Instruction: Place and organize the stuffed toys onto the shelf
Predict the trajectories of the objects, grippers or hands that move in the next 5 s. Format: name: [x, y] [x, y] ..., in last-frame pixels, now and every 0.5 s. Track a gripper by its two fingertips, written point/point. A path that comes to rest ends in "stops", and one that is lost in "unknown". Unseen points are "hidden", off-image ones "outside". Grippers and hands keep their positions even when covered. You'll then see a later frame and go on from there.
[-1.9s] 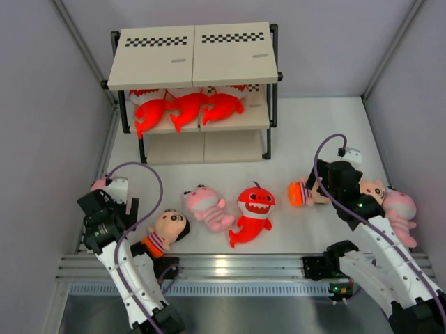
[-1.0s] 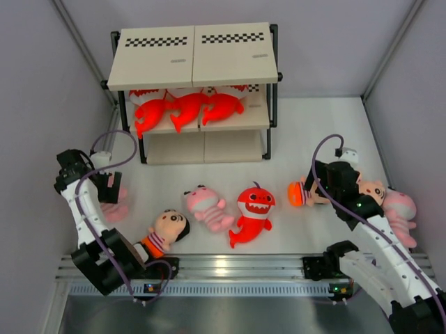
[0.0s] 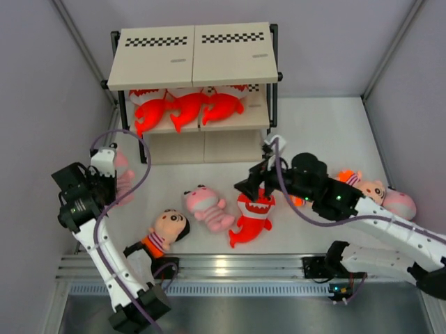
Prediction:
pink striped plush toy: [118, 177] [132, 167] [142, 147] [148, 112] [177, 71] [222, 46] [239, 44] [239, 44] [239, 39] [237, 38] [236, 38]
robot's left gripper: [115, 189]/[115, 189] [132, 183]/[132, 183] [138, 179]/[138, 179] [124, 169]/[145, 176] [105, 155]/[144, 167] [106, 159]/[142, 168] [111, 162]/[144, 171] [111, 164]/[144, 172] [108, 169]/[140, 175] stops
robot's right gripper: [235, 184]/[249, 170] [153, 195]/[165, 175] [144, 194]/[156, 175] [147, 179]/[147, 179] [175, 85]/[175, 85] [230, 69]/[231, 69] [255, 60]/[266, 61] [234, 65]/[255, 56] [228, 66]/[241, 59] [246, 60]/[248, 59] [227, 49]/[251, 33]

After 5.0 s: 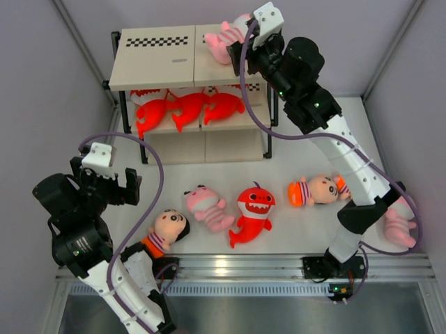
pink striped plush toy: [236, 38] [240, 37] [242, 43] [237, 51] [241, 45] [244, 38] [234, 37] [237, 36] stops
pink striped plush toy: [208, 208] [208, 208] [208, 208] [208, 208] [208, 208] [208, 208] [208, 208] [208, 208] [208, 208] [210, 206] [180, 126]
robot's left gripper: [108, 169]/[140, 176] [108, 170]/[140, 176] [108, 170]/[140, 177] [107, 171]/[139, 177] [107, 171]/[139, 177] [108, 171]/[140, 177] [111, 176]/[141, 182] [111, 194]/[139, 198] [113, 197]/[140, 201] stops
robot's right gripper: [226, 47]/[249, 32] [217, 50]/[233, 39] [232, 53]/[233, 52] [238, 62]/[238, 62] [252, 56]/[252, 55] [255, 57]/[260, 45] [265, 53]/[281, 31] [235, 174]/[248, 153] [224, 223]/[231, 206] [225, 216]/[226, 216] [201, 162]/[202, 161]

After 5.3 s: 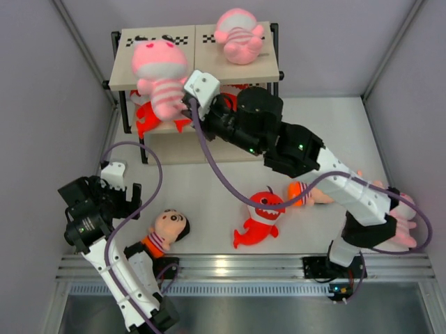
pink striped plush toy: [162, 76] [169, 40] [185, 23] [187, 27] [189, 38] stops
pink striped plush toy: [399, 216] [399, 216] [399, 216] [399, 216] [399, 216] [399, 216] [399, 216] [399, 216] [399, 216] [398, 216] [362, 186]
robot's left gripper: [114, 197]/[141, 202] [114, 197]/[141, 202] [114, 198]/[141, 203] [114, 198]/[141, 203] [114, 198]/[141, 203] [114, 198]/[141, 203] [114, 198]/[141, 204] [115, 198]/[142, 203] [115, 198]/[142, 203] [115, 198]/[141, 203] [125, 193]/[143, 200]
robot's right gripper: [183, 109]/[184, 108] [184, 68]/[185, 68] [198, 53]/[199, 52] [192, 58]/[195, 56] [187, 63]/[202, 53] [206, 82]/[231, 62] [327, 114]/[359, 116] [405, 170]/[414, 194] [408, 190]/[409, 212] [403, 203]/[403, 205] [378, 144]/[379, 147]

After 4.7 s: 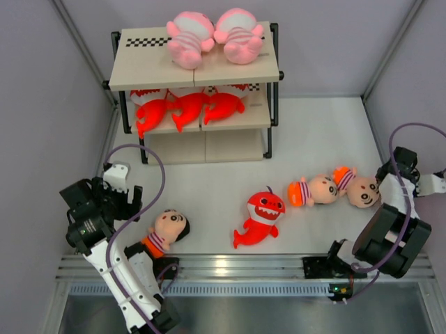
pink striped plush toy: [397, 214] [344, 171] [273, 159] [227, 165] [212, 168] [220, 187] [227, 202] [223, 205] [221, 168] [210, 148] [203, 148]
robot's left gripper: [116, 198]/[141, 203] [134, 192]/[149, 200] [170, 194]/[181, 213] [182, 170]/[194, 194] [186, 169]/[187, 171] [194, 184]/[195, 186] [203, 195]/[203, 197] [201, 189]/[201, 196] [178, 157]/[188, 181] [181, 159]/[189, 188] [185, 163]/[188, 170]
robot's right gripper: [402, 194]/[402, 197] [354, 140]/[355, 142] [264, 154]/[267, 154] [217, 158]/[220, 158] [198, 163]/[200, 163] [220, 185]/[242, 161] [227, 203]/[227, 171] [218, 197]/[218, 196] [229, 153]/[229, 153] [215, 136]/[216, 135] [206, 143]/[207, 143]

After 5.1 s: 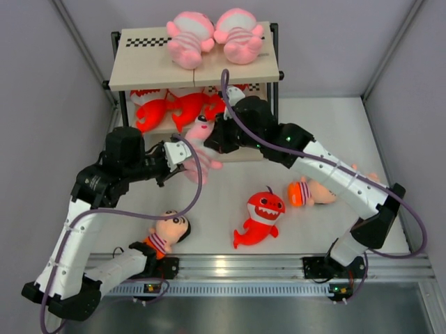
pink striped plush toy: [201, 149] [142, 95] [130, 68] [136, 50] [135, 48] [138, 47] [141, 44] [139, 41] stops
red shark plush toy: [261, 218] [261, 218] [261, 218] [261, 218] [261, 218] [261, 218] [261, 218] [261, 218] [261, 218] [258, 217] [237, 194]
robot's left gripper: [187, 166]/[187, 166] [146, 123]/[146, 123] [127, 67]/[127, 67] [130, 54]/[130, 54] [129, 65]/[130, 65] [136, 62]/[136, 62] [135, 59]/[136, 60] [118, 56]/[135, 62] [109, 71]/[133, 79] [119, 117]/[143, 128] [148, 162]/[166, 175]
robot's right gripper: [205, 143]/[206, 143] [213, 149]/[236, 135] [224, 154]/[246, 137] [225, 152]/[246, 131] [227, 153]/[247, 131] [227, 153]/[247, 132] [230, 158]/[249, 137] [244, 159]/[267, 143] [264, 207]/[287, 205] [256, 217]/[271, 219] [252, 197]/[252, 197]

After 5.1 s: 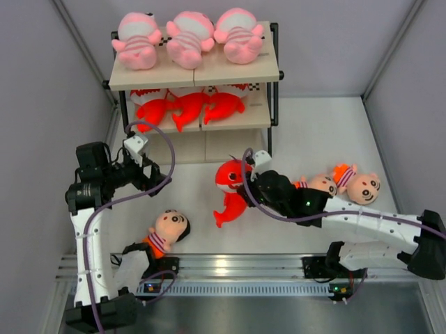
red shark plush toy: [233, 190] [186, 193] [190, 182] [193, 182] [197, 180] [246, 131] [259, 118] [254, 109] [245, 106] stops
red shark plush toy: [226, 97] [226, 97] [226, 97] [226, 97] [226, 97] [226, 97] [226, 97] [223, 97] [217, 97] [214, 95] [213, 94]
robot's left gripper: [153, 162]/[171, 178] [172, 169]/[181, 184] [178, 167]/[178, 167] [179, 166]/[180, 167] [177, 161]/[183, 172] [153, 151]/[169, 162] [151, 150]/[168, 161] stops
robot's right gripper: [239, 189]/[240, 189] [192, 189]/[192, 188] [211, 199]/[230, 180] [205, 203]/[217, 187] [208, 190]/[209, 189] [253, 141]/[254, 141] [265, 131]/[265, 131] [256, 121]/[257, 120] [244, 119]/[245, 119] [238, 116]/[239, 115] [249, 117]/[252, 117]

